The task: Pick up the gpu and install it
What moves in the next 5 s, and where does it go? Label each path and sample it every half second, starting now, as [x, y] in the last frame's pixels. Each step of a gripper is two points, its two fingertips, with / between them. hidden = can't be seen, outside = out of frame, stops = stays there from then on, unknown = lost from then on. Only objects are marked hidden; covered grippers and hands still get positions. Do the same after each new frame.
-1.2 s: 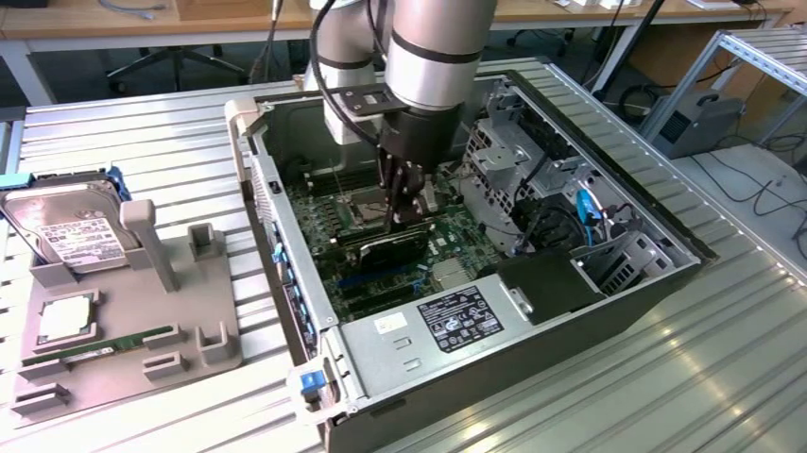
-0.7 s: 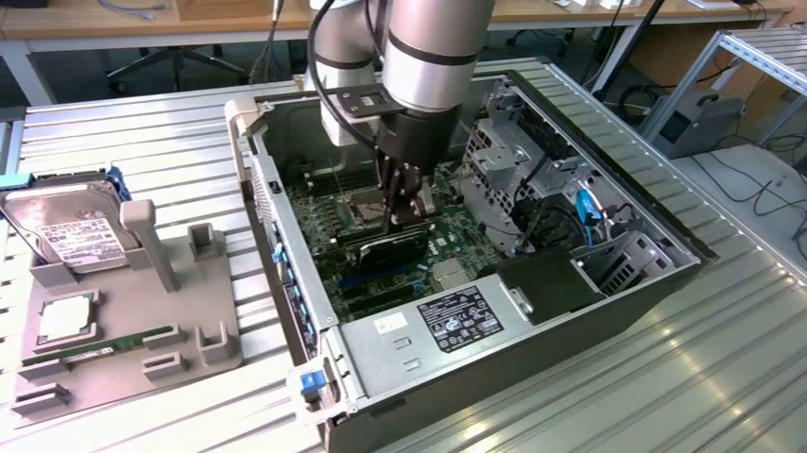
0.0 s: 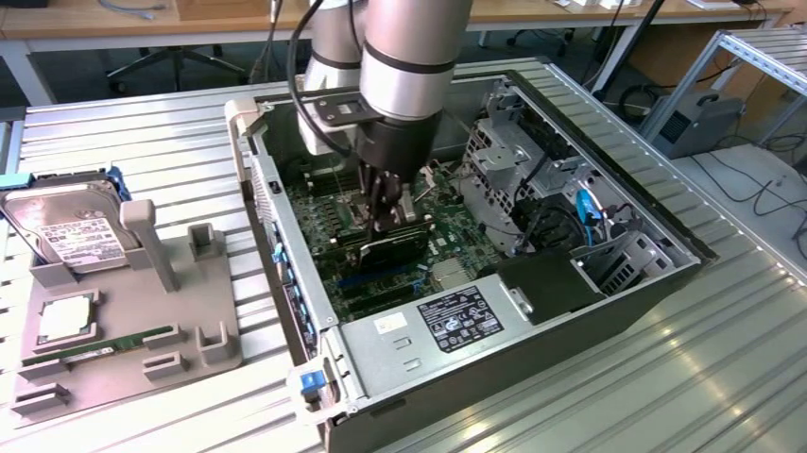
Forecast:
gripper: [373, 236]/[373, 237] [366, 238]/[366, 239] [361, 241]/[361, 241] [361, 243]/[361, 243] [360, 245]/[360, 246] [360, 247]/[360, 247] [360, 247]/[360, 247] [361, 246]/[361, 247] [362, 242]/[362, 242] stops

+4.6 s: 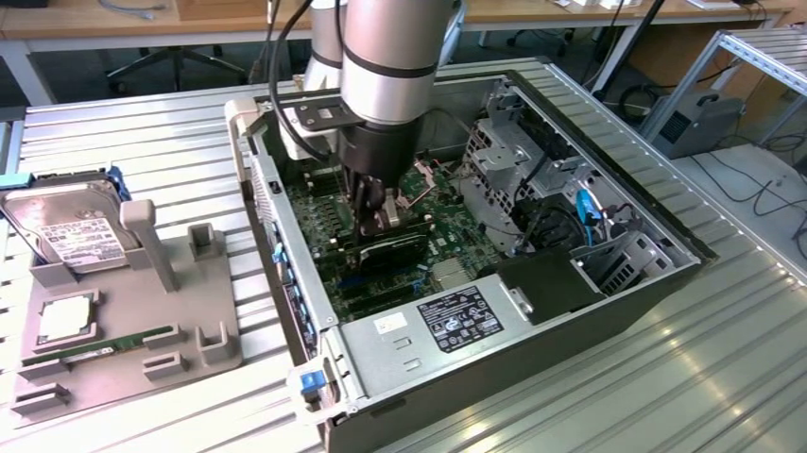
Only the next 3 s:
gripper: [362, 239]/[363, 239] [363, 238]/[363, 238] [368, 237]/[368, 237] [379, 234]/[379, 234] [387, 231]/[388, 232] stops

